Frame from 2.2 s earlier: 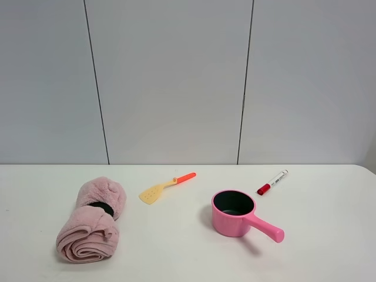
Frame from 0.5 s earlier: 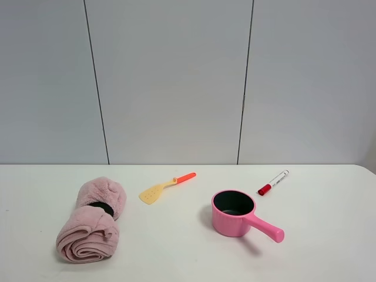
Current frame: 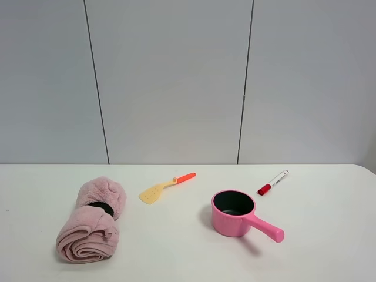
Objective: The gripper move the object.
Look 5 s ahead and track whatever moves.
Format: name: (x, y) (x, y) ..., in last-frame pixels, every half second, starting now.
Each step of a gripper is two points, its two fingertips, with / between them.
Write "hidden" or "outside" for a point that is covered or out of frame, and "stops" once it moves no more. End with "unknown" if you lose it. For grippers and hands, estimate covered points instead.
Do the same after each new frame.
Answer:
pink saucepan: (243, 216) (243, 216) (243, 216) (243, 216) (243, 216) (243, 216) (244, 215) (245, 215) (242, 197) (197, 93) (150, 74)
black robot gripper: outside outside outside (287, 176)/(335, 158) (250, 219)/(293, 198) (246, 235)/(286, 215) (251, 236)/(277, 221) (256, 237)/(271, 227) (254, 218)/(265, 212) (209, 109)/(220, 105) (163, 93)/(173, 88)

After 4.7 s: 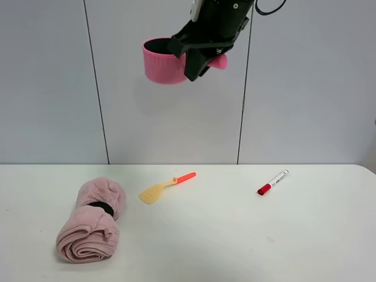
pink saucepan: (177, 61) (134, 82) (119, 135) (121, 150) (124, 156) (129, 156) (128, 162) (128, 164) (128, 166) stops
black robot gripper: (191, 80)/(201, 75) (147, 100)/(157, 95) (131, 152)/(140, 146) (132, 167)/(141, 161) (135, 173)/(142, 167) (138, 174)/(146, 168) (136, 180)/(144, 176) (135, 181)/(143, 179) (135, 181)/(143, 179) (131, 181)/(144, 172) (126, 109)/(153, 99)

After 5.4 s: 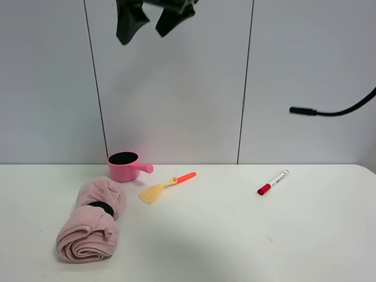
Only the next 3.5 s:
black robot gripper: (123, 43)/(162, 36) outside outside (304, 91)/(351, 74) outside outside outside outside

